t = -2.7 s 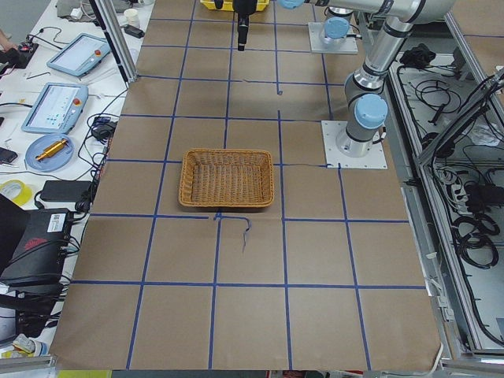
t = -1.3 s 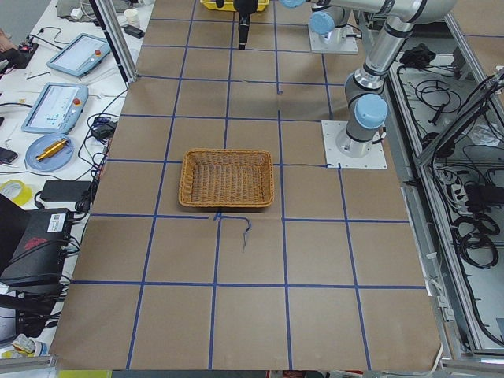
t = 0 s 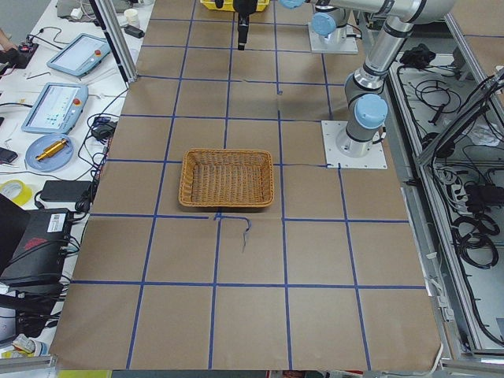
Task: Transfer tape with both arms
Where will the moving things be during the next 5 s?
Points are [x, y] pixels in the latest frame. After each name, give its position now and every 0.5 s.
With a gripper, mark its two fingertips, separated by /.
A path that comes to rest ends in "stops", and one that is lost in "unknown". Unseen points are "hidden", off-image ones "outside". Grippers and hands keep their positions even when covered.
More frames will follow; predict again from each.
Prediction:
yellow tape roll: hidden hidden hidden [207, 70] [206, 79] [206, 81] [206, 81] [206, 81] [206, 81] [205, 84] [204, 87]
right gripper: [241, 50]/[241, 47] [241, 64]/[241, 61] [240, 78]/[240, 74] [240, 91]/[240, 87] [243, 106]/[242, 102] [239, 107]/[238, 103] [234, 105]/[232, 101] [225, 99]/[223, 94] [211, 89]/[210, 84] [207, 92]/[206, 87] [205, 97]/[205, 93]

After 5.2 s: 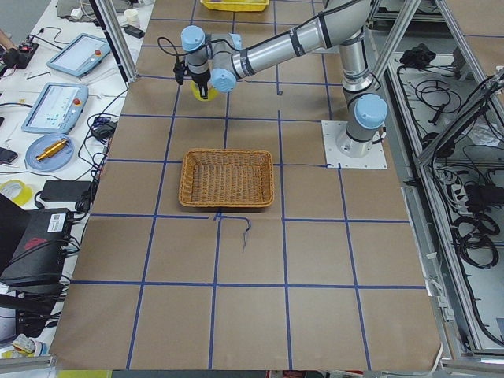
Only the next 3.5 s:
yellow tape roll: [204, 89] [216, 126] [224, 154] [224, 165] [225, 175] stops
right gripper: [205, 99]/[204, 95] [210, 138]/[212, 134] [214, 156]/[216, 153] [212, 128]/[212, 123] [211, 100]/[207, 94] [215, 80]/[212, 75] [222, 64]/[221, 59] [229, 47]/[229, 43]

